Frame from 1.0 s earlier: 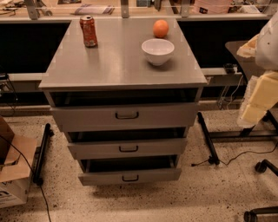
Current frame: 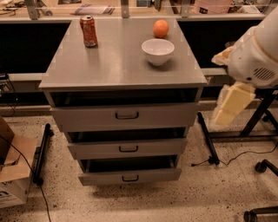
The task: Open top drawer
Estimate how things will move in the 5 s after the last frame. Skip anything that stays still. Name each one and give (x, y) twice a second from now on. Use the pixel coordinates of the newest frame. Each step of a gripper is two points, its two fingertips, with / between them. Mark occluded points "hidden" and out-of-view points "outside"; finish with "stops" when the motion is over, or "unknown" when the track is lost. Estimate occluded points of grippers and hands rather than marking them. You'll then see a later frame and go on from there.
grey top drawer: (125, 110) (125, 110) (125, 110) (125, 110) (125, 110) (125, 110) (125, 113) (125, 119) (125, 127) (125, 129) (125, 130)
robot gripper with yellow fingers: (213, 60)/(215, 127) (197, 68)/(196, 128) (189, 77)/(188, 130) (182, 86)/(178, 133) (171, 93)/(167, 133) (166, 98)/(163, 134) (162, 106)/(160, 130) (158, 115)/(158, 130) (155, 120)/(158, 138) (158, 112)/(162, 144) (161, 112)/(166, 150)

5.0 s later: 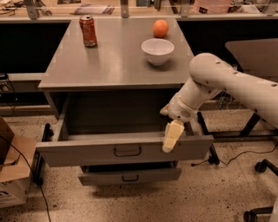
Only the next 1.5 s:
grey top drawer: (125, 130) (125, 133) (125, 136) (125, 139)
robot gripper with yellow fingers: (161, 112)/(166, 150) (166, 127)/(170, 154) (171, 142)/(175, 158) (174, 152)/(177, 160)

